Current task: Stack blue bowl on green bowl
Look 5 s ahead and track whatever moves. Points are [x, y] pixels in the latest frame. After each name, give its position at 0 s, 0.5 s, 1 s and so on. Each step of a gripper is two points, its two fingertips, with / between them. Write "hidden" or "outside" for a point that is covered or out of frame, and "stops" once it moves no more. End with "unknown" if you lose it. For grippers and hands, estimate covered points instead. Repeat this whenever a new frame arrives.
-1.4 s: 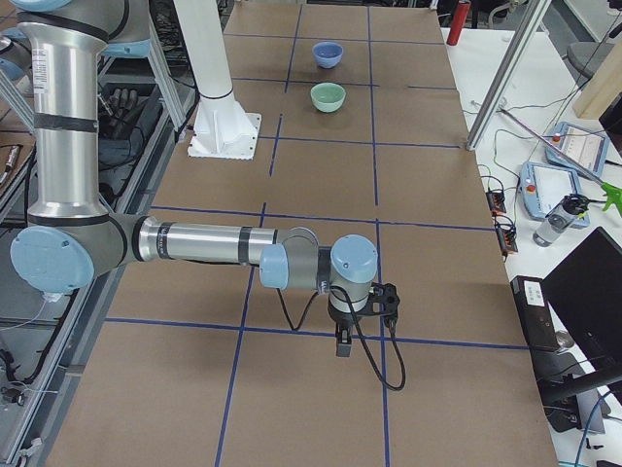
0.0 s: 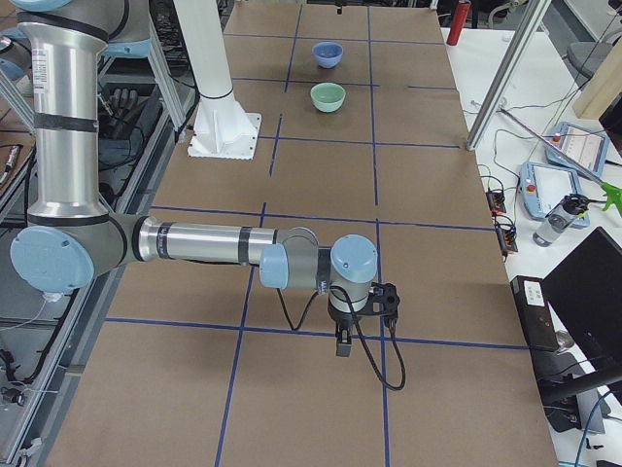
blue bowl: [328, 54] [328, 54] [329, 53] [331, 52] [332, 51] [332, 63] [332, 76] [331, 88] [330, 92] stops
left gripper: [339, 15]/[339, 12] [334, 41]/[334, 37] [333, 44]/[333, 40] [333, 42]/[333, 40] [333, 41]/[333, 39] [331, 53]/[331, 51] [329, 65]/[329, 63] [326, 77]/[326, 75] [325, 81]/[325, 79] stops

